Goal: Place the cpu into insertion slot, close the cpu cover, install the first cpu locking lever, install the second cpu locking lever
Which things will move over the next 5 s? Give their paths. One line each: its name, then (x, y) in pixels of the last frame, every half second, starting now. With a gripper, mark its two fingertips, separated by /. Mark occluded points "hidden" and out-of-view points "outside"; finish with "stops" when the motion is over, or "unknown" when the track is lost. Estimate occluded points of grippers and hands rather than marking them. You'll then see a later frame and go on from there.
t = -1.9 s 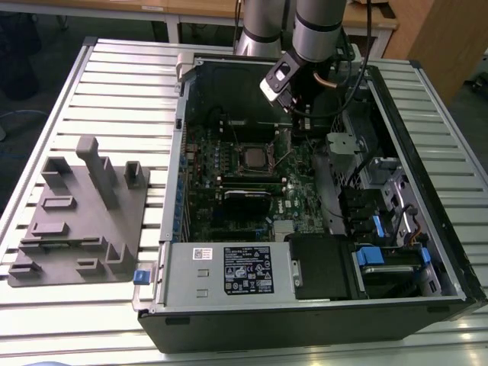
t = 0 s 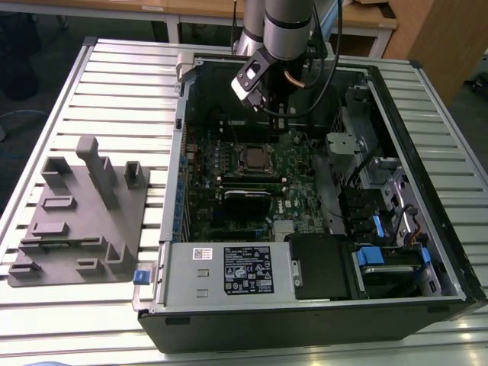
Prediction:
gripper: (265, 146)/(265, 146) (264, 146)/(264, 146) (263, 146)/(263, 146) (261, 147)/(261, 146) (254, 147)/(254, 147) (248, 148)/(248, 148) stops

